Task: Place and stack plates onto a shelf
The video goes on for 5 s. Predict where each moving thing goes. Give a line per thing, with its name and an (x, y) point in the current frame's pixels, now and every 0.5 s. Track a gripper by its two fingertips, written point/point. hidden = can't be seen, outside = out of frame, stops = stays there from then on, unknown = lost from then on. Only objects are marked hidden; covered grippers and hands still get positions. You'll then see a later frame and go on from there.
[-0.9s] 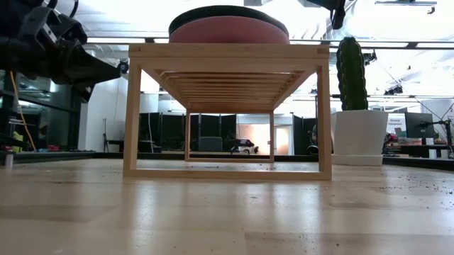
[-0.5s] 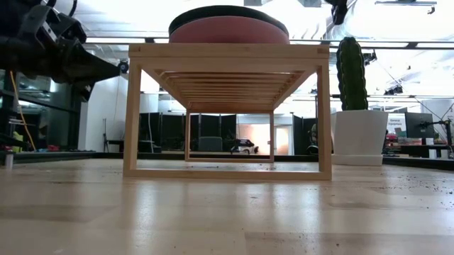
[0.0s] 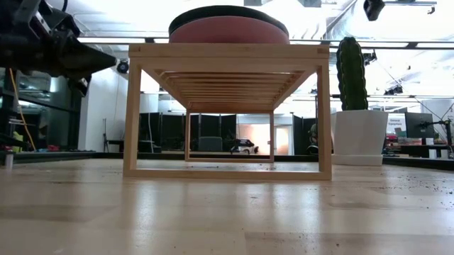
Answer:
robot's left gripper: (115, 63)/(115, 63) (114, 57)/(114, 57) (114, 56)/(114, 56) stops
robot's right gripper: outside outside/(335, 6) outside/(349, 15) (358, 24)/(358, 24) (365, 36)/(365, 36) (366, 56)/(366, 56) stops

